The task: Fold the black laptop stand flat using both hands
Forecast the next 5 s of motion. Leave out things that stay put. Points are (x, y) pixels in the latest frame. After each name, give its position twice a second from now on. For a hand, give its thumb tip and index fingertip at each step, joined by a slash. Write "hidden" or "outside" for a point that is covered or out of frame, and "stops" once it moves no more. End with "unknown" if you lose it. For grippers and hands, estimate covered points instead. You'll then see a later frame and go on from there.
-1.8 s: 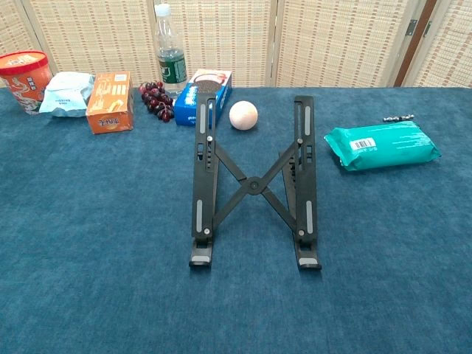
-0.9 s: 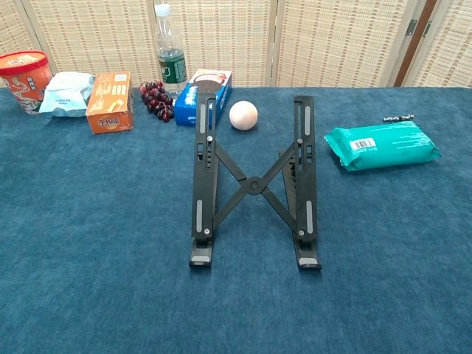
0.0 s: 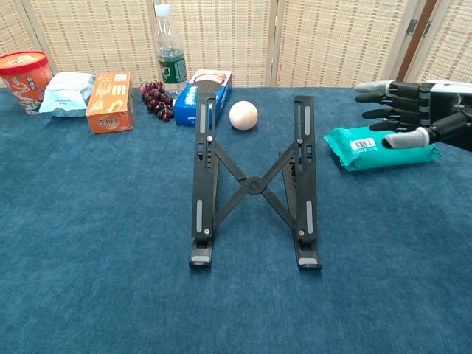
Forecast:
black folding laptop stand: (255, 179) (255, 179) (228, 188) (216, 190) (214, 194) (213, 200) stops
right robot hand: (383, 142)/(355, 88) (324, 139)/(302, 94) (297, 147)/(271, 95) (318, 166)/(269, 91) (368, 209)/(282, 102) (401, 243)/(290, 117) (398, 237)/(294, 111) (362, 233)/(278, 124) (361, 220)/(276, 113) (335, 199)/(261, 100) (314, 237)/(248, 153)

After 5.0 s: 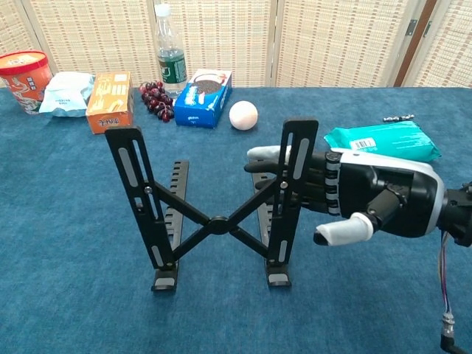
black folding laptop stand: (214, 202) (216, 211) (219, 213) (221, 214) (221, 214) (221, 214) (221, 214) (221, 214) (219, 219) stops
left robot hand: outside outside outside outside (2, 168)/(56, 115) (60, 183)/(121, 139) (104, 195)/(161, 155) (118, 204)/(183, 166) (122, 216)/(190, 178) (119, 211)/(187, 173) (71, 172)/(134, 128)
right robot hand: (314, 237)/(248, 153) (318, 240)/(251, 171) (341, 233)/(271, 153) (379, 217)/(303, 126) (463, 166)/(379, 58) (471, 137)/(418, 24) (471, 138)/(437, 25) (471, 140)/(447, 29) (471, 142)/(452, 32) (471, 143)/(453, 32) (460, 188)/(406, 74)

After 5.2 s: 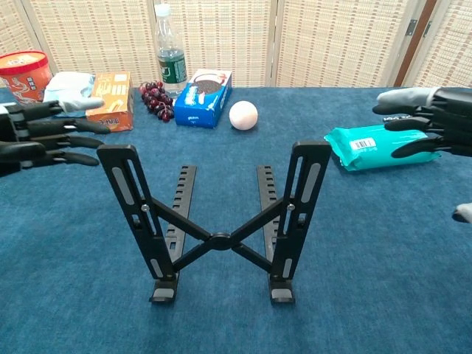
black folding laptop stand: (218, 219) (218, 219) (220, 223) (223, 231) stops
left robot hand: (44, 150)/(103, 103) (5, 119)/(52, 61) (0, 111)/(34, 51) (0, 120)/(32, 55) (34, 166)/(77, 90) (93, 191)/(130, 119) (126, 207)/(161, 138) (144, 214)/(179, 146) (153, 218)/(187, 151) (167, 220)/(199, 152) (175, 219)/(206, 149)
right robot hand: (453, 215)/(378, 99) (335, 235)/(285, 124) (307, 206)/(278, 101) (320, 156)/(313, 59) (358, 169)/(320, 57) (358, 208)/(314, 109) (327, 230)/(284, 139) (309, 234)/(263, 151) (293, 236)/(242, 157) (289, 239)/(237, 162) (281, 237)/(226, 161)

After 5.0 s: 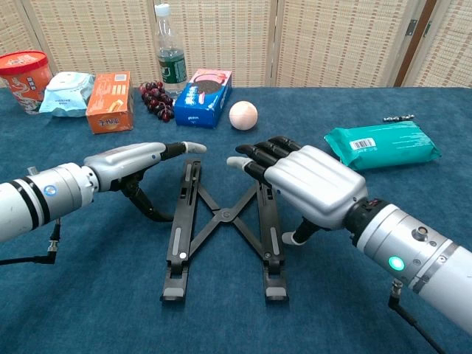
black folding laptop stand: (226, 231) (219, 230) (216, 229) (215, 229) (215, 229) (215, 229) (215, 229) (214, 228) (209, 228) (205, 229) (201, 231)
left robot hand: (175, 219)/(206, 149) (178, 221)/(209, 150) (174, 219)/(205, 149) (143, 205)/(172, 134) (80, 178)/(104, 103) (52, 175)/(71, 100) (45, 173)/(61, 97) (42, 172)/(58, 97) (40, 170)/(55, 96) (39, 170)/(54, 95) (37, 168)/(52, 92)
right robot hand: (282, 237)/(227, 161) (264, 235)/(208, 158) (257, 228)/(202, 149) (262, 217)/(199, 141) (274, 205)/(186, 142) (267, 219)/(176, 187) (265, 234)/(175, 210) (257, 239)/(169, 218) (248, 240)/(160, 217) (233, 236)/(152, 211) (230, 216)/(155, 183)

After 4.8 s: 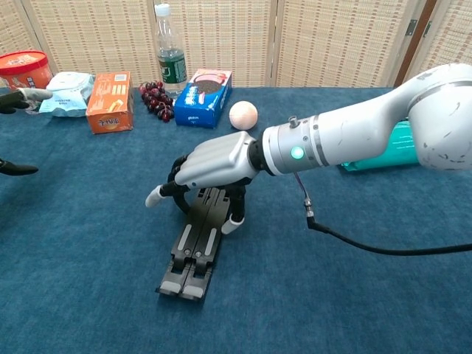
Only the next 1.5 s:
right robot hand: (223, 232)/(147, 205) (239, 193)/(167, 151) (395, 128)/(356, 49) outside

